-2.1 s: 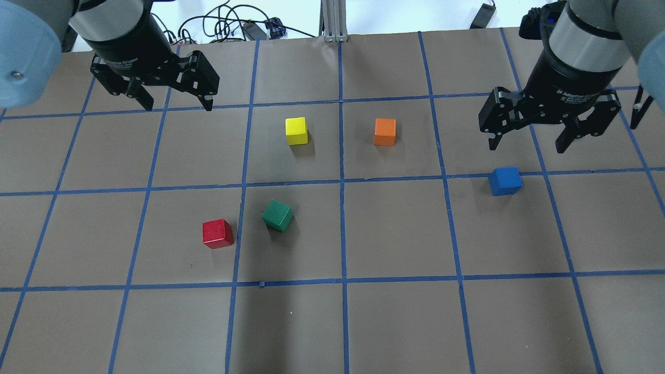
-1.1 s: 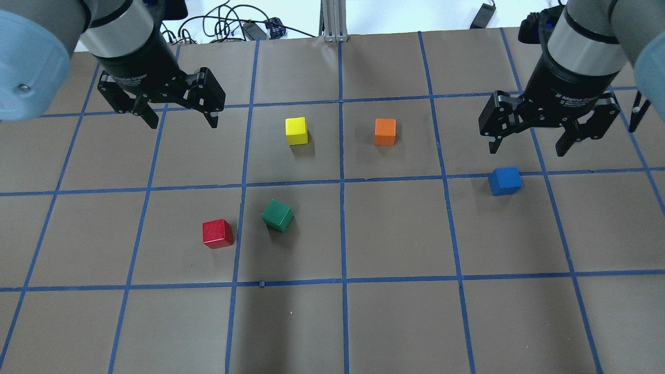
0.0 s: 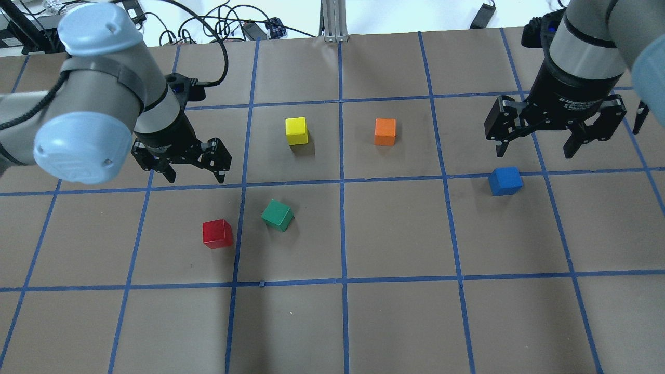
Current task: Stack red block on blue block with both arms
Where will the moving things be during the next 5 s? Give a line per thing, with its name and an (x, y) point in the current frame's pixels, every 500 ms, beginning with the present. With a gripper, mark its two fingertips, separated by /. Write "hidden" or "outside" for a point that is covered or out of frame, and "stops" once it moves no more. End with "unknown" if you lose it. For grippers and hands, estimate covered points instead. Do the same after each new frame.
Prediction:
red block: (217, 234) (217, 234) (217, 234) (216, 229) (223, 197) (285, 167) (322, 167) (336, 172) (341, 177) stops
robot's left gripper: (174, 178)/(220, 178) (187, 218)/(226, 216) (196, 234)/(232, 232) (205, 237)/(227, 236) (212, 200)/(235, 200) (276, 167)/(300, 166) (316, 170)/(338, 170) (329, 178)/(351, 179) (322, 170)/(357, 172) (269, 135)/(310, 140) (198, 127)/(246, 133)
robot's right gripper: (501, 152)/(564, 153) (501, 153)/(564, 154) (502, 153)/(564, 154) (501, 157)/(563, 158) (500, 156)/(562, 158) (499, 154)/(561, 155) (499, 153)/(561, 154) (499, 154)/(561, 156) (499, 155)/(561, 157) (491, 157)/(551, 159) (453, 145)/(506, 149)

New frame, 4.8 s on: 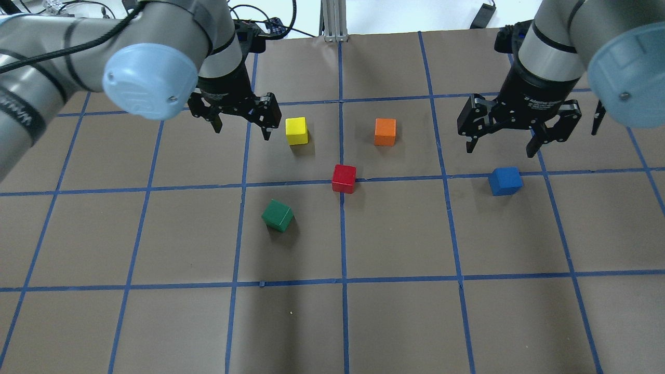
red block: (344, 179) (344, 179) (344, 179) (344, 179) (344, 179) (344, 179) (344, 179) (345, 179) (348, 175) (366, 158) (417, 132)
robot's left gripper: (223, 130)/(267, 136) (173, 128)/(224, 131) (166, 128)/(218, 129) stops
robot's right gripper: (472, 149)/(528, 154) (421, 144)/(470, 151) (371, 151)/(415, 160) (346, 162)/(386, 171) (333, 169)/(370, 177) (328, 173)/(364, 181) (328, 179)/(364, 186) (330, 184)/(364, 191) (336, 185)/(357, 189) (351, 166)/(374, 171) (404, 139)/(430, 142)

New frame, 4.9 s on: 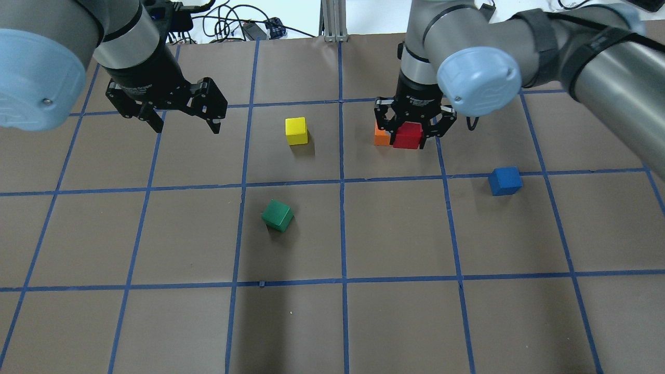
red block: (407, 134) (469, 128) (507, 148) (510, 154) (512, 160) (513, 165) stops
robot's right gripper: (395, 142)/(420, 146) (457, 135)/(483, 137) (499, 156)/(523, 156) (508, 164)/(532, 163) (505, 170)/(529, 169) (505, 174)/(528, 173) (504, 177)/(527, 177) (507, 178)/(530, 177) (508, 179)/(532, 178) (507, 179)/(531, 178) (501, 176)/(541, 175)

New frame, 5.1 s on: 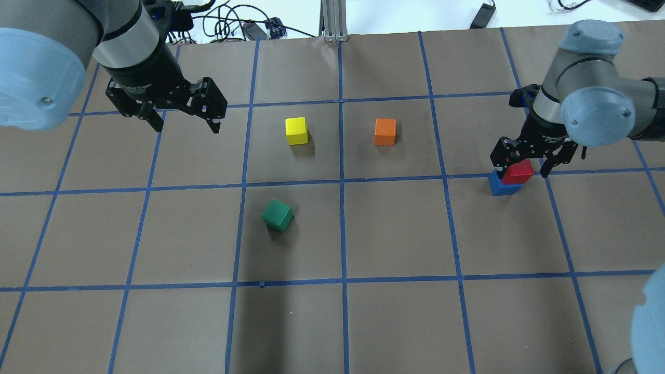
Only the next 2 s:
robot's right gripper: (502, 175)/(542, 174) (517, 153)/(561, 151) (532, 136)/(584, 135) (525, 135)/(581, 136) (493, 139)/(551, 139)

